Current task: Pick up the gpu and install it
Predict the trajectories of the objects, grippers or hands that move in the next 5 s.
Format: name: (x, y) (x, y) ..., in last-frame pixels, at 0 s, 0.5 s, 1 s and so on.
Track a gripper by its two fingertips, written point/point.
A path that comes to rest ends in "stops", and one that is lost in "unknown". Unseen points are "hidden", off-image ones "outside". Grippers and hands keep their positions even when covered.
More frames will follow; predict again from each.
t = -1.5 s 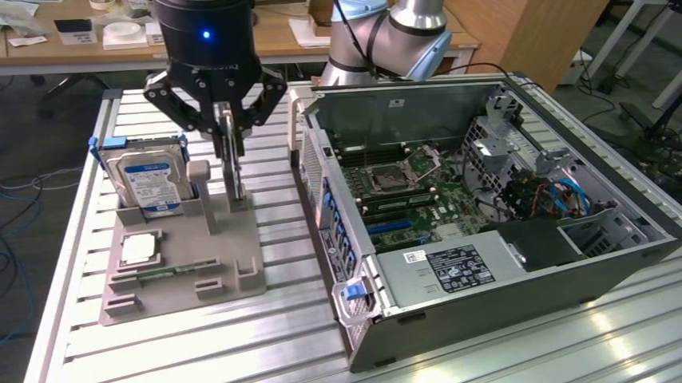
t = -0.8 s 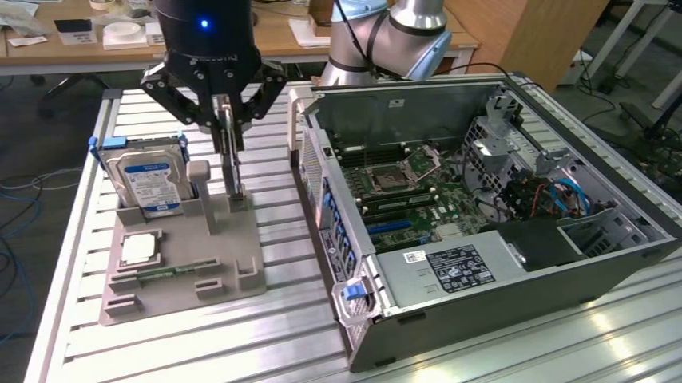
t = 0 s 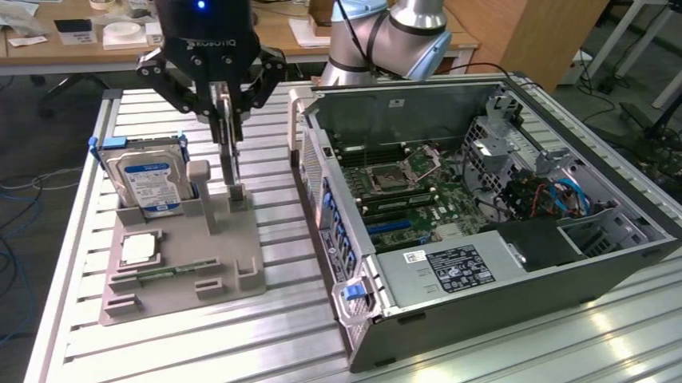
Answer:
black graphics card: (227, 135) (226, 131) (225, 127) (225, 124) (224, 121) (224, 118) (223, 114) (223, 112) (223, 112) (227, 111) (234, 111)
gripper: (237, 139)/(220, 140) (236, 135)/(219, 136) (236, 132)/(219, 133) (235, 129)/(218, 130) (235, 127)/(218, 128) (235, 125)/(217, 126) (234, 121)/(217, 123) (234, 119)/(216, 120) (234, 119)/(216, 120) (237, 119)/(219, 120) (244, 118)/(226, 119)

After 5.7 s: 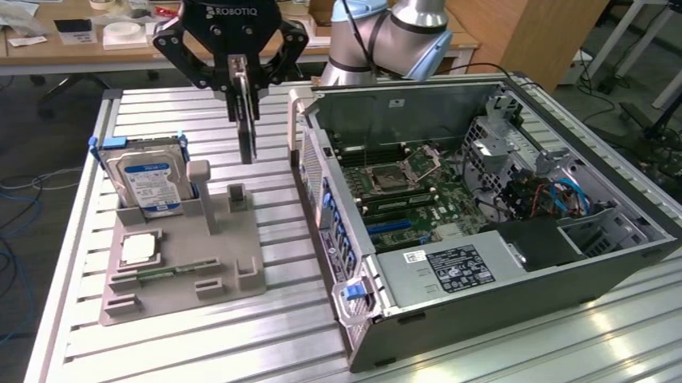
black graphics card: (244, 111) (251, 110) (255, 110) (259, 109) (265, 109) (270, 109) (274, 109) (278, 109) (282, 109) (286, 109) (289, 109)
gripper: (252, 117)/(235, 119) (260, 117)/(243, 118) (262, 117)/(245, 118) (266, 116)/(250, 118) (272, 116)/(255, 117) (275, 116)/(259, 117) (279, 115)/(263, 117) (283, 115)/(267, 116) (287, 115)/(271, 116) (291, 115)/(274, 116) (294, 114)/(278, 115)

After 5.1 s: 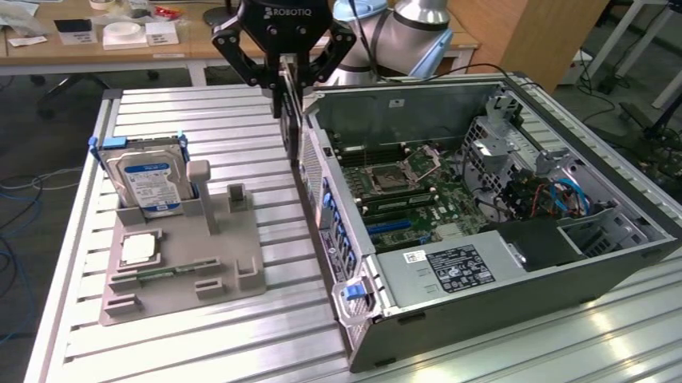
black graphics card: (290, 109) (293, 109) (296, 109) (300, 109) (303, 109) (306, 109) (310, 109) (314, 109) (318, 109) (322, 109) (334, 109)
gripper: (295, 114)/(278, 115) (297, 114)/(281, 115) (300, 114)/(284, 115) (304, 114)/(287, 115) (307, 113)/(291, 115) (309, 113)/(293, 114) (313, 113)/(297, 114) (316, 113)/(301, 114) (320, 113)/(304, 114) (323, 113)/(307, 114) (334, 112)/(319, 113)

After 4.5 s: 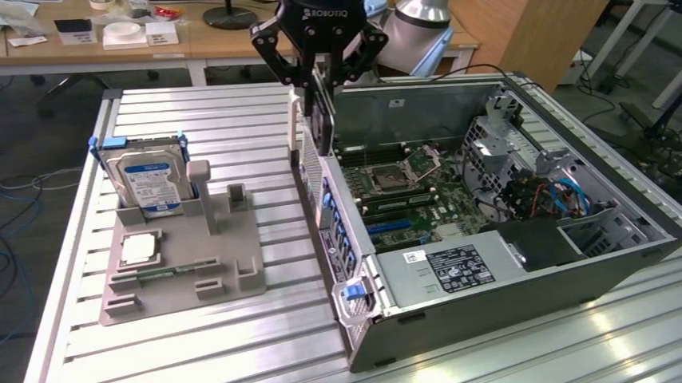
black graphics card: (322, 109) (334, 109) (337, 109) (339, 110) (342, 110) (344, 110) (347, 110) (351, 110) (355, 110) (358, 110) (361, 110)
gripper: (323, 113)/(307, 114) (334, 112)/(319, 113) (337, 111)/(322, 113) (339, 112)/(323, 113) (341, 112)/(326, 113) (343, 112)/(328, 113) (347, 112)/(332, 113) (351, 112)/(337, 113) (354, 112)/(340, 113) (358, 112)/(343, 113) (360, 113)/(346, 114)

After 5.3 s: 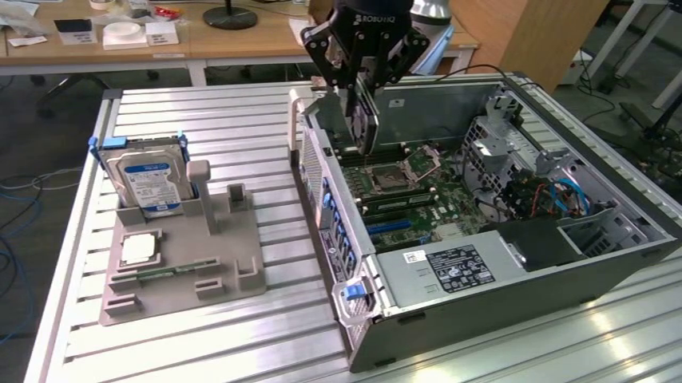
black graphics card: (362, 110) (365, 110) (368, 110) (371, 111) (373, 111) (375, 111) (377, 111) (379, 111) (381, 111) stops
gripper: (362, 113)/(347, 114) (364, 113)/(350, 114) (367, 113)/(352, 114) (369, 113)/(355, 114) (371, 113)/(357, 114) (373, 113)/(359, 114) (375, 113)/(361, 114) (376, 113)/(362, 115) (378, 114)/(364, 115) stops

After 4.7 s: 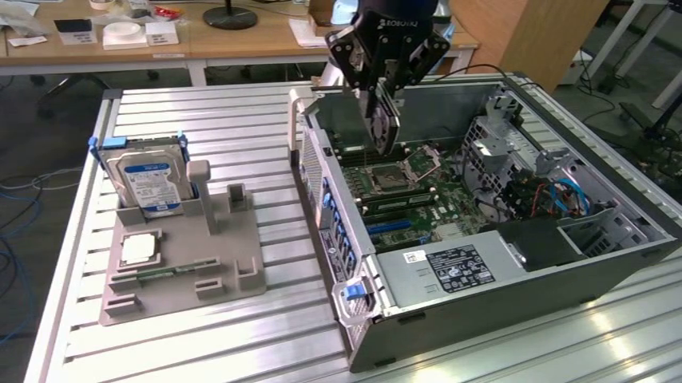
black graphics card: (384, 111) (387, 111) (390, 111) (393, 111) (396, 112) (401, 112) (406, 112) (411, 112) (417, 112) (426, 112) (433, 113)
gripper: (381, 114)/(367, 115) (383, 114)/(369, 115) (385, 114)/(372, 115) (389, 114)/(375, 115) (393, 114)/(379, 115) (395, 114)/(382, 115) (399, 114)/(386, 115) (404, 114)/(391, 115) (412, 113)/(399, 114) (421, 113)/(408, 114) (428, 112)/(416, 113)

